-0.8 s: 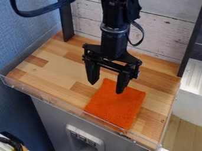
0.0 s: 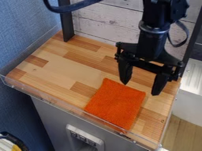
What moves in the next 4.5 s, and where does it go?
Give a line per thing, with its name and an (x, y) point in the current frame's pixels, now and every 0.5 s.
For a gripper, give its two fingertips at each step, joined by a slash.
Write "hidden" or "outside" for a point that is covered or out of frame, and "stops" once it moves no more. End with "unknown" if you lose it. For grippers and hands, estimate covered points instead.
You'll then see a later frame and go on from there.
black robot gripper: (125, 84)/(155, 95) (132, 78)/(161, 89) (133, 77)/(163, 88) (133, 79)/(163, 90) (132, 79)/(162, 90) (131, 78)/(161, 89) (133, 76)/(163, 87) (132, 77)/(162, 88) stops

